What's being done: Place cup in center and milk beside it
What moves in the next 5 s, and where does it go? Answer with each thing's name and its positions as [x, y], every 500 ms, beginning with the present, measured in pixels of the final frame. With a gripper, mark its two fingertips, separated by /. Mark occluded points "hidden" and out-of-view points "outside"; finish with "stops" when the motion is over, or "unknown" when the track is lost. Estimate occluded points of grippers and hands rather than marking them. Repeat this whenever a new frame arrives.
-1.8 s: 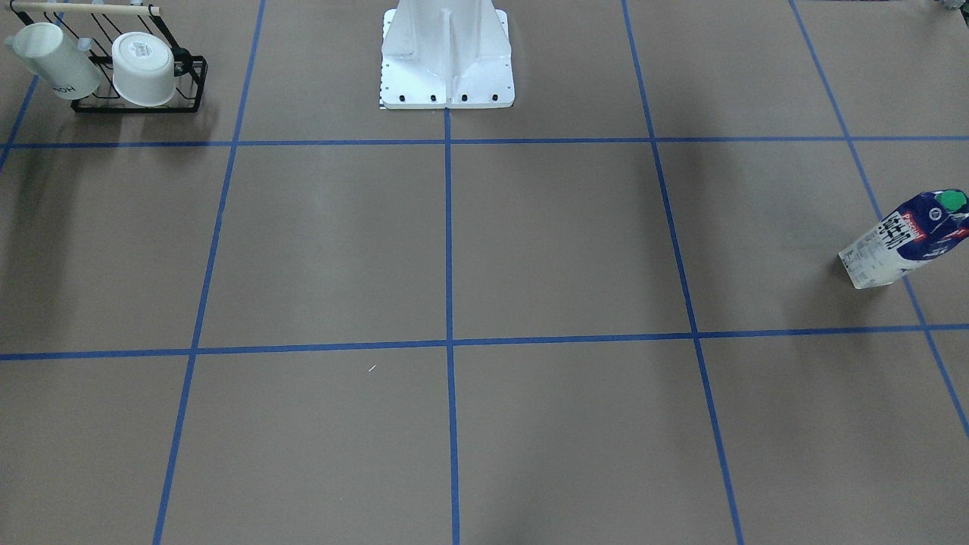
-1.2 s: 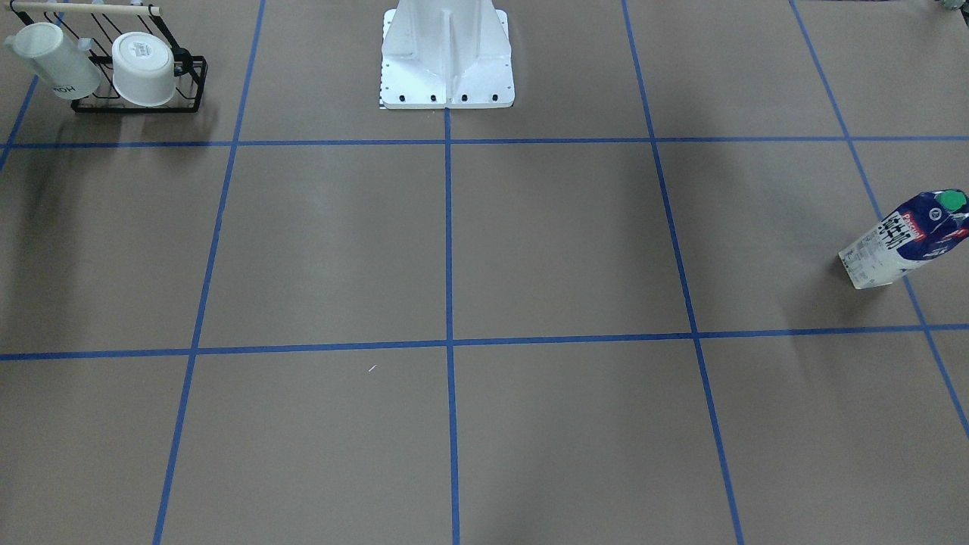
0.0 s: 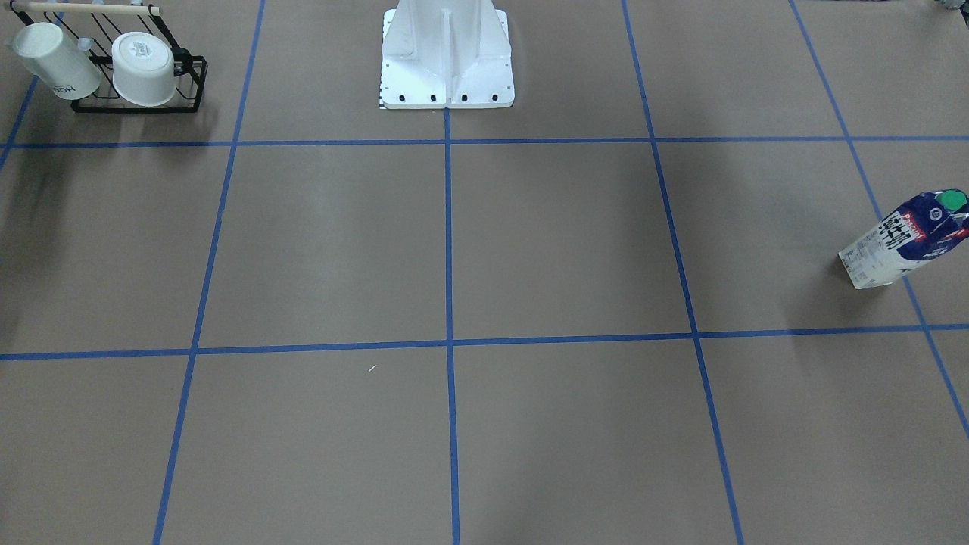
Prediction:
white cup: hidden hidden hidden hidden [27, 309] [204, 324] [331, 275] [443, 231] [447, 229] [451, 227] [454, 226]
robot's right gripper: outside outside outside outside outside [233, 306]/[230, 307] [409, 250]/[407, 250] [469, 227]/[467, 226] [477, 224]/[467, 222] [482, 250]/[437, 243] [313, 334]/[236, 335]

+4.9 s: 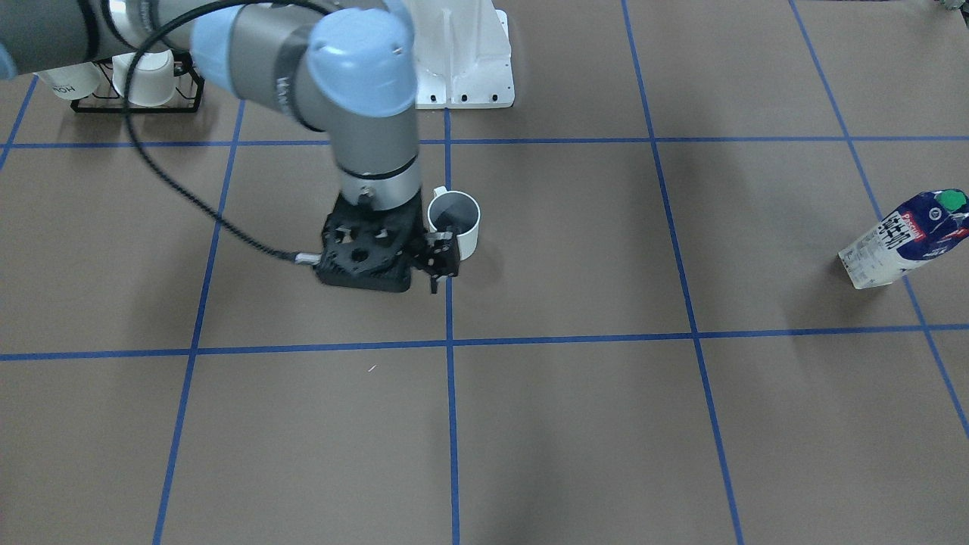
blue and white milk carton: [904, 239] [904, 239] [904, 239] [904, 239] [904, 239] [903, 239] [903, 239] [896, 236] [835, 232] [732, 223] [619, 212]
robot's left gripper: outside outside outside outside outside/[936, 207] outside/[927, 217] [949, 222]/[922, 223] [938, 217]/[911, 216] [888, 209]/[863, 208] [689, 217]/[662, 219] [544, 192]/[516, 194]
robot's right gripper: [342, 325]/[268, 323] [25, 368]/outside outside outside stops

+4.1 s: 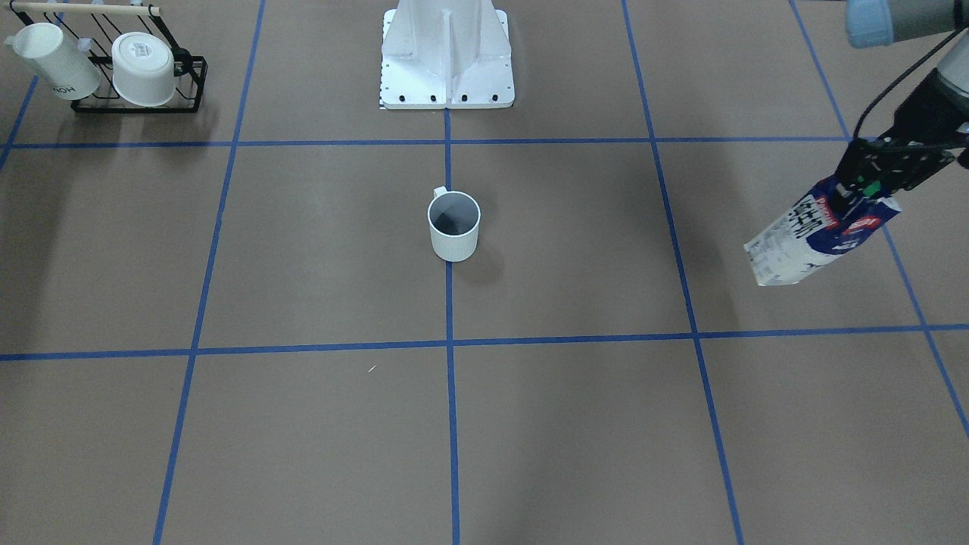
blue and white milk carton: [818, 232] [704, 221] [591, 210] [506, 201] stops
robot's left gripper: [850, 212]/[824, 212] [639, 208]/[611, 210] [533, 191]/[505, 192] [521, 186]/[494, 187] [531, 179]/[484, 181] [622, 195]/[558, 193] [870, 234]/[797, 223] outside outside outside outside

